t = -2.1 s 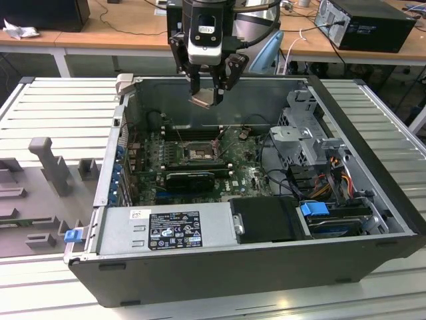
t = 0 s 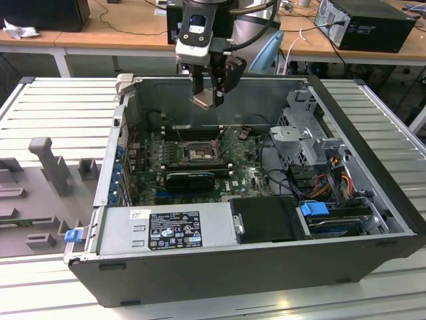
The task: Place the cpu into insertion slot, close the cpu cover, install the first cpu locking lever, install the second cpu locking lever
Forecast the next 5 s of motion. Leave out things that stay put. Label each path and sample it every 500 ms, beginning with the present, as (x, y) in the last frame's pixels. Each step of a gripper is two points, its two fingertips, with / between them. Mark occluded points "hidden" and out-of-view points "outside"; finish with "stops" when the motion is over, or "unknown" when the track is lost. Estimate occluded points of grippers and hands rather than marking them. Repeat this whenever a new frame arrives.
silver cpu chip: (206, 99) (206, 99) (206, 99) (207, 99) (207, 100) (208, 100) (208, 101) (209, 102) (209, 104) (210, 106) (210, 109)
gripper: (216, 105)/(200, 95) (216, 106)/(200, 95) (216, 106)/(201, 95) (216, 107)/(202, 95) (216, 107)/(203, 95) (215, 108)/(203, 96) (215, 108)/(204, 96) (215, 109)/(204, 96) (214, 111)/(206, 98) (213, 113)/(208, 99) (212, 117)/(209, 103)

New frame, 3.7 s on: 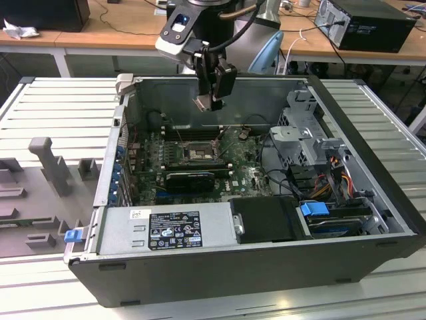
silver cpu chip: (209, 102) (209, 105) (210, 107) (210, 110) (210, 116) (209, 121) (208, 125) (208, 128) (207, 131) (207, 134) (205, 137)
gripper: (215, 110)/(205, 97) (214, 112)/(207, 98) (213, 114)/(209, 100) (212, 119)/(209, 105) (211, 123)/(208, 109) (211, 128)/(208, 114) (211, 133)/(208, 119) (210, 137)/(207, 123) (209, 140)/(207, 126) (208, 142)/(206, 129) (207, 145)/(205, 131)

